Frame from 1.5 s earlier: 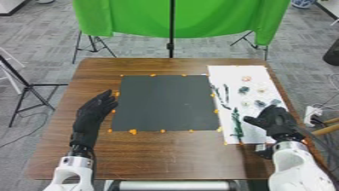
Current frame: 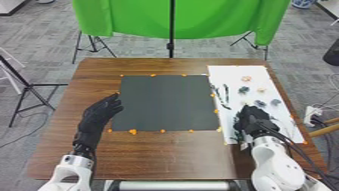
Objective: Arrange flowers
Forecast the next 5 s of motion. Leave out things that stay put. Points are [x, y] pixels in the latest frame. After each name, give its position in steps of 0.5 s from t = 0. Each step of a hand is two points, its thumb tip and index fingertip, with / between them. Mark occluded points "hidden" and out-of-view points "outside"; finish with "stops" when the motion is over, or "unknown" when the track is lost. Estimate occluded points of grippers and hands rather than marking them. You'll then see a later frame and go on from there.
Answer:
green leafy sprig: [238, 126] [198, 120] [158, 115] [142, 114] [141, 117] [140, 117] stops
left hand: [122, 108]/[120, 101] [111, 105]/[109, 99] [99, 102]/[98, 97] [104, 101]/[103, 96] [107, 103]/[105, 97] [107, 105]/[105, 100] [107, 107]/[105, 101] [105, 108]/[104, 102] [106, 110]/[104, 104] stops
right hand: [235, 125]/[237, 118] [195, 115]/[199, 109] [156, 104]/[160, 99] [136, 104]/[143, 99] [133, 109]/[144, 103] [133, 115]/[145, 109] [143, 114]/[153, 108] [170, 95]/[180, 89] [273, 102]/[287, 97] [276, 123]/[287, 118] [275, 120]/[281, 116]

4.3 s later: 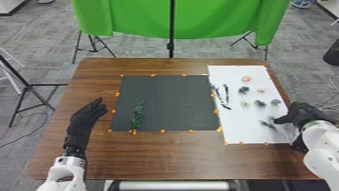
thin branched sprig with buds: [278, 127] [280, 128] [274, 120] [213, 114] [171, 111] [157, 115] stops
left hand: [106, 110]/[105, 105] [107, 111]/[105, 105] [107, 111]/[105, 105] [108, 110]/[106, 105] [111, 110]/[108, 104] [112, 109]/[110, 103] stops
right hand: [274, 121]/[289, 116] [278, 126]/[283, 121] [272, 112]/[278, 108] [209, 105]/[214, 101] [167, 103]/[171, 98] [152, 105]/[158, 99] [151, 105]/[159, 98] [147, 107]/[156, 102] [151, 130]/[159, 125] [154, 132]/[161, 128] [165, 115]/[173, 110]

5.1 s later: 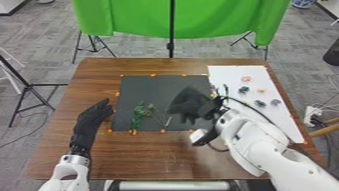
dark green forked sprig: [221, 96] [221, 96] [221, 96] [221, 96] [217, 96] [208, 95] [199, 109] [192, 113] [190, 113] stops
left hand: [113, 111]/[111, 105] [113, 111]/[111, 105] [113, 111]/[111, 106] [115, 112]/[113, 106] [116, 111]/[114, 106] [117, 111]/[115, 106] [118, 111]/[117, 105] stops
right hand: [167, 111]/[175, 106] [220, 79]/[233, 74] [217, 89]/[230, 88] [211, 97]/[220, 90] [211, 95]/[215, 91] [204, 96]/[208, 91] [193, 108]/[196, 102] [187, 111]/[196, 104] [184, 112]/[194, 105] [176, 119]/[188, 111] [180, 112]/[189, 107]

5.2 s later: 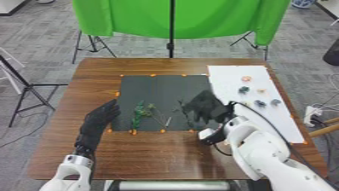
white flower: [245, 104] [245, 104] hidden [227, 89] [195, 95] [155, 103] [123, 110] [126, 111] stops
left hand: [120, 112]/[118, 106] [119, 112]/[118, 106] [116, 110]/[114, 105] [98, 106]/[96, 101] [94, 105]/[92, 100] [94, 105]/[91, 100] [93, 105]/[91, 100] [94, 106]/[91, 101] [93, 107]/[91, 102] stops
right hand: [182, 109]/[190, 105] [240, 85]/[247, 79] [242, 106]/[250, 99] [229, 94]/[233, 89] [194, 98]/[196, 92] [154, 105]/[154, 99] [123, 110]/[120, 103] [127, 107]/[124, 98] [153, 63]/[157, 52] [242, 77]/[252, 69] [257, 97]/[269, 92]

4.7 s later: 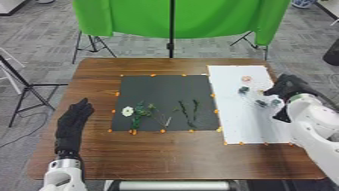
dark blue flower: [260, 103] [260, 103] hidden hidden hidden hidden hidden hidden [141, 94] stops
left hand: [93, 109]/[91, 104] [94, 110]/[91, 104] [95, 110]/[91, 104] [95, 109]/[92, 104] [96, 105]/[93, 100] [99, 106]/[96, 101] [100, 107]/[97, 102] [99, 108]/[96, 103] [98, 109]/[95, 103] [97, 111]/[94, 106] [98, 112]/[95, 106]
right hand: [264, 93]/[275, 86] [253, 99]/[265, 95] [245, 99]/[249, 95] [200, 78]/[202, 73] [143, 90]/[140, 84] [143, 92]/[140, 87] [141, 91]/[139, 84] [138, 82]/[138, 73] [134, 74]/[138, 62] [253, 65]/[264, 55] [262, 93]/[273, 86]

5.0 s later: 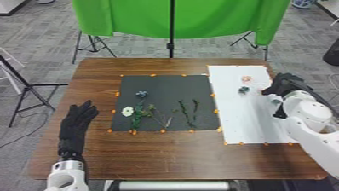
gray-blue flower: [275, 102] [275, 102] hidden hidden hidden hidden hidden [147, 109] stops
dark teal flower: [244, 90] [244, 90] [244, 90] [244, 90] [244, 90] [244, 90] [244, 90] [244, 90] [244, 90] [244, 90] [238, 85]
right hand: [262, 93]/[273, 86] [268, 103]/[277, 97] [231, 105]/[236, 98] [184, 105]/[185, 98] [137, 104]/[133, 97] [147, 108]/[142, 100] [146, 109]/[140, 100] [163, 81]/[160, 71] [228, 72]/[233, 65] [241, 88]/[246, 82] [235, 86]/[238, 81]

